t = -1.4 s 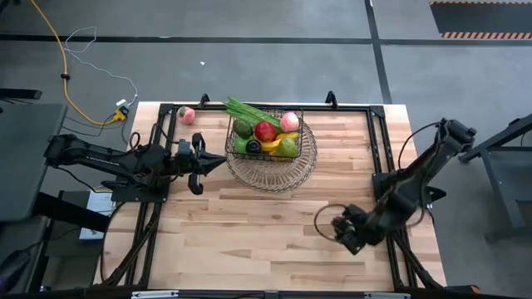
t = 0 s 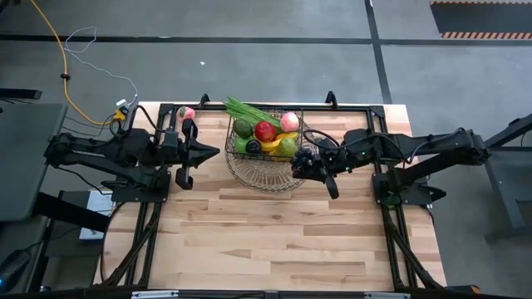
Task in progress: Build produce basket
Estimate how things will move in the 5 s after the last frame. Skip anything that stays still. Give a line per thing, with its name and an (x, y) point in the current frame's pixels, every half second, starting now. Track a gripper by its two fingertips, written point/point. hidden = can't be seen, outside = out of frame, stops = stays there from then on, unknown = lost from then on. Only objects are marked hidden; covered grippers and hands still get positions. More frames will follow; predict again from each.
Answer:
dark purple grape bunch: (303, 159) (294, 149) (285, 140) (275, 130) stops
robot's left gripper: (220, 151)/(220, 151) (220, 151)/(220, 151) (220, 151)/(220, 151) (220, 151)/(220, 151) (220, 151)/(220, 151) (220, 151)/(220, 151) (220, 151)/(220, 151) (220, 151)/(220, 151) (220, 151)/(220, 151) (220, 149)/(220, 149) (220, 137)/(221, 152)
robot's right gripper: (297, 176)/(297, 176) (294, 169)/(294, 169) (272, 137)/(272, 137) (274, 144)/(274, 144) (274, 145)/(278, 140) (287, 150)/(291, 140) (295, 164)/(295, 151) (295, 167)/(295, 154) (295, 165)/(295, 163) stops

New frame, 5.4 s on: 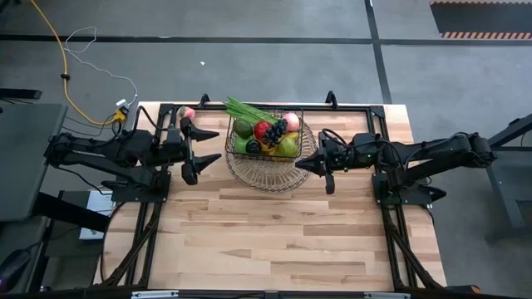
pink peach with leaf: (186, 115) hidden (186, 115) (187, 116) (188, 116) (189, 116) (191, 116) (197, 116) (209, 114) (221, 112) (231, 142)
robot's left gripper: (219, 135)/(222, 155) (196, 107)/(210, 117) (181, 119)/(198, 124) (185, 114)/(201, 118) (180, 112)/(195, 114) (179, 113)/(193, 114) (185, 118)/(194, 117) (184, 110)/(193, 110) (189, 82)/(200, 81) (212, 99)/(217, 106) (228, 145)/(227, 156)

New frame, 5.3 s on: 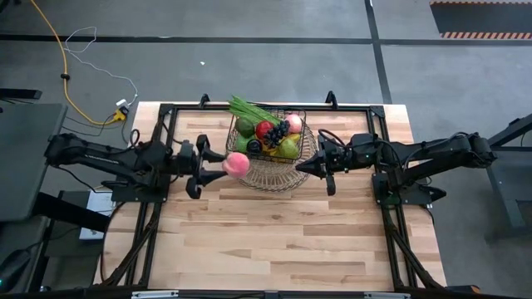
pink peach with leaf: (236, 164) (238, 149) (241, 136) (243, 135) (240, 139) stops
robot's left gripper: (230, 160)/(228, 172) (230, 159)/(228, 171) (234, 131)/(238, 141) (239, 129)/(243, 140) (233, 130)/(240, 144) (234, 119)/(239, 135) (221, 139)/(220, 155) (221, 141)/(219, 156) (212, 165)/(212, 165) (202, 170)/(202, 170) (210, 176)/(210, 176)

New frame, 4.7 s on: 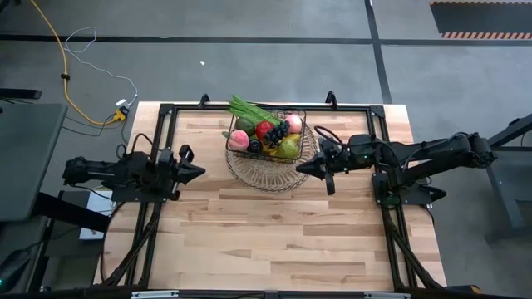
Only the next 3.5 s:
robot's right gripper: (296, 169)/(296, 169) (297, 173)/(297, 173) (318, 183)/(318, 183) (337, 185)/(337, 185) (334, 183)/(334, 183) stops

